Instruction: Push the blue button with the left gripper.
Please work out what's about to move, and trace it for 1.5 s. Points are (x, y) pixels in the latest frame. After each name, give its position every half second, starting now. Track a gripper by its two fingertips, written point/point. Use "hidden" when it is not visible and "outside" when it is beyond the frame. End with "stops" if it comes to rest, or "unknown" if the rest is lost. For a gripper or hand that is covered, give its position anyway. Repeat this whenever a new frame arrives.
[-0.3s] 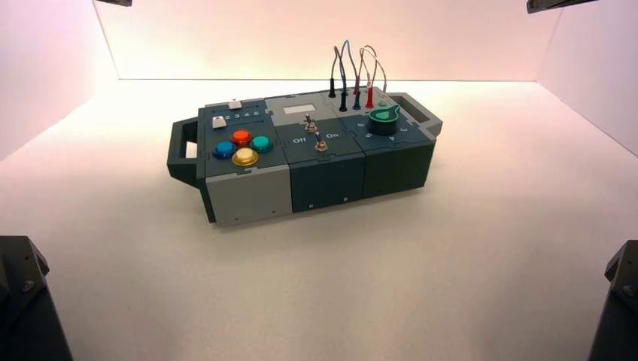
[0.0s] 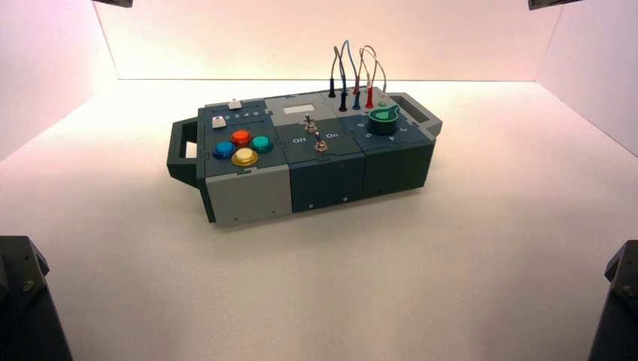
robot's left gripper: (124, 0)/(124, 0) (172, 51)/(172, 51) (216, 125)/(216, 125) (223, 137)/(223, 137)
robot's right gripper: outside outside (534, 12)/(534, 12) (536, 8)/(536, 8)

